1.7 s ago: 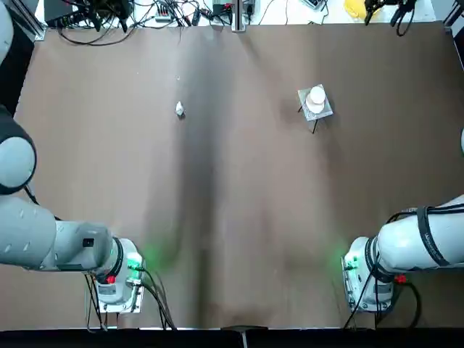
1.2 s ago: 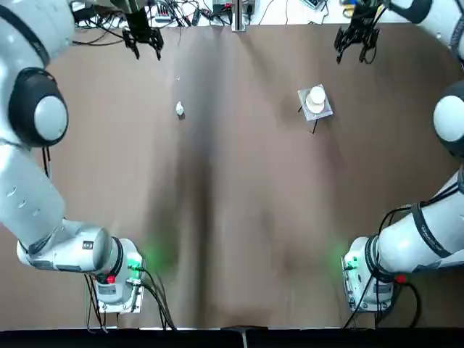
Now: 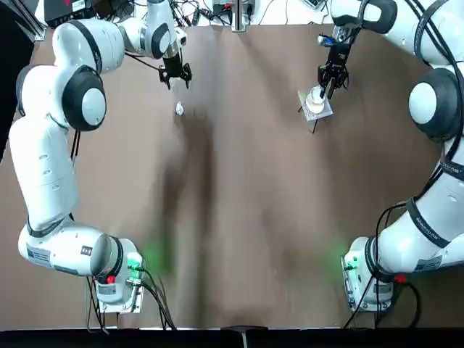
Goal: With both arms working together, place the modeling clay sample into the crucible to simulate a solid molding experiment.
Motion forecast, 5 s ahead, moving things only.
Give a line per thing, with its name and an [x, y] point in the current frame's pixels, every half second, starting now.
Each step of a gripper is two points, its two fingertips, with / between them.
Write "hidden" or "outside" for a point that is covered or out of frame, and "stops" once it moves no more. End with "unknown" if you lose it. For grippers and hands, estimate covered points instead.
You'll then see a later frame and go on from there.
white modeling clay lump: [180, 109] [180, 109] [179, 109] [179, 106] [184, 92] [194, 78] [202, 72] [210, 69] [220, 66] [226, 65] [229, 67]
small white crucible: [318, 95] [318, 95] [318, 95] [318, 95] [318, 95] [317, 95] [315, 91] [296, 88] [268, 86] [250, 86] [241, 87]
left gripper: [169, 89]/[188, 88] [172, 104]/[186, 103] [175, 115]/[184, 114] [176, 114]/[182, 113] [182, 99]/[188, 99] [192, 86]/[198, 85] [200, 80]/[206, 78] [209, 77]/[215, 75] [221, 74]/[226, 71] [227, 73]/[232, 70] [230, 75]/[235, 72]
right gripper: [322, 96]/[329, 99] [321, 99]/[328, 100] [321, 100]/[327, 101] [322, 99]/[326, 100] [323, 99]/[326, 100] [323, 98]/[326, 100] [321, 94]/[324, 96] [303, 91]/[305, 93] [274, 90]/[276, 92] [256, 90]/[258, 93] [246, 92]/[248, 94]

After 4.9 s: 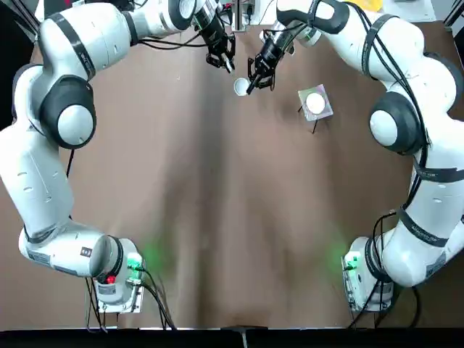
white modeling clay lump: [228, 65] [233, 73] [237, 79] [237, 79] [239, 78] [253, 82] [285, 80] [311, 80] [313, 85] [315, 89] [316, 92]
small white crucible: [242, 87] [238, 88] [238, 85] [238, 82] [241, 80] [255, 84] [287, 82] [313, 82] [315, 86] [316, 91] [317, 94]
left gripper: [229, 73]/[234, 70] [234, 81]/[239, 77] [234, 84]/[243, 78] [231, 85]/[244, 75] [214, 76]/[232, 62] [175, 59]/[196, 52] [135, 46]/[159, 46] [103, 36]/[128, 40] [101, 32]/[125, 34] [99, 29]/[122, 29] [97, 27]/[120, 25]
right gripper: [247, 92]/[249, 94] [243, 93]/[245, 95] [242, 89]/[244, 91] [242, 87]/[245, 89] [245, 85]/[247, 88] [260, 88]/[262, 91] [292, 85]/[295, 87] [319, 83]/[322, 86] [320, 88]/[323, 90] [322, 92]/[325, 94] [323, 94]/[326, 97]

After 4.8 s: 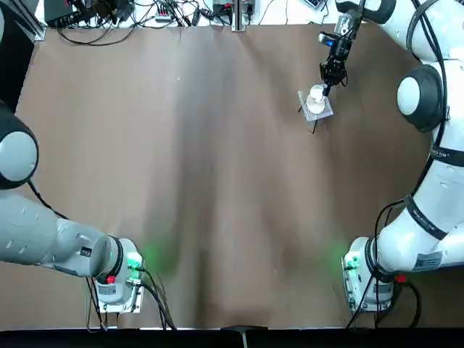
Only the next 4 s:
right gripper: [323, 94]/[326, 96] [323, 95]/[327, 97] [323, 95]/[327, 97] [325, 92]/[329, 94] [334, 75]/[339, 77] [347, 57]/[353, 59] [374, 34]/[379, 34] [382, 35]/[389, 35] [378, 37]/[397, 35]

